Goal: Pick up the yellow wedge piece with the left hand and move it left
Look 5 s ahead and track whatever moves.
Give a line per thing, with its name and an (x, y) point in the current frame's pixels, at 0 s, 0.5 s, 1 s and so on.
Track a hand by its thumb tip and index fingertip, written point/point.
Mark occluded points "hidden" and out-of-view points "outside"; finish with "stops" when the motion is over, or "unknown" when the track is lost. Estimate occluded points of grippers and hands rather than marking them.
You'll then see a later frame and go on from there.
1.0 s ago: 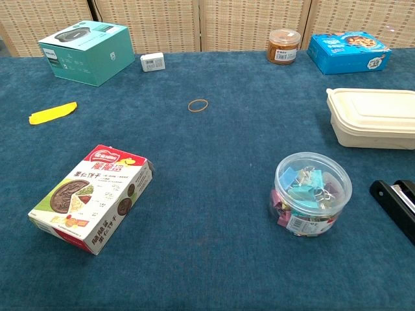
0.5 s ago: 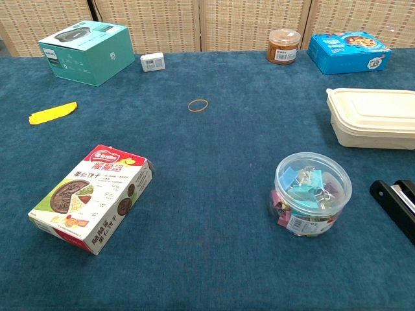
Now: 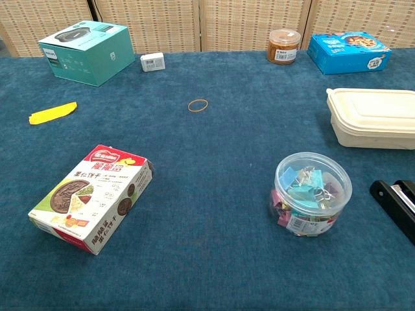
left robot hand: outside outside (13, 128)/(27, 86) (38, 128)/(50, 90) (29, 128)/(40, 90) (34, 121)/(45, 84) (38, 119)/(49, 82) (29, 128)/(43, 97) (33, 125)/(43, 105) (32, 119)/(42, 110) (32, 120)/(36, 115)

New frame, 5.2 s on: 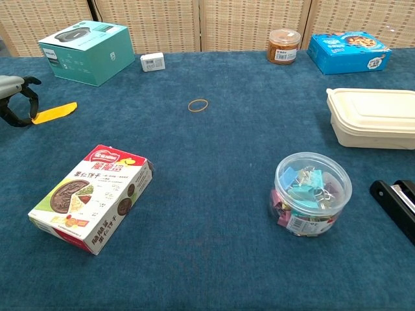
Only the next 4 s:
yellow tape strip: (54, 113) (54, 113) (54, 112) (56, 112) (62, 109) (88, 101) (124, 82) (19, 92) hidden
left robot hand: (32, 121)/(33, 117) (33, 119)/(34, 117) (32, 117)/(32, 115) (35, 111)/(36, 109) (56, 98)/(58, 96) (96, 86)/(99, 84) (107, 62)/(110, 60) (0, 69)/(12, 64) outside

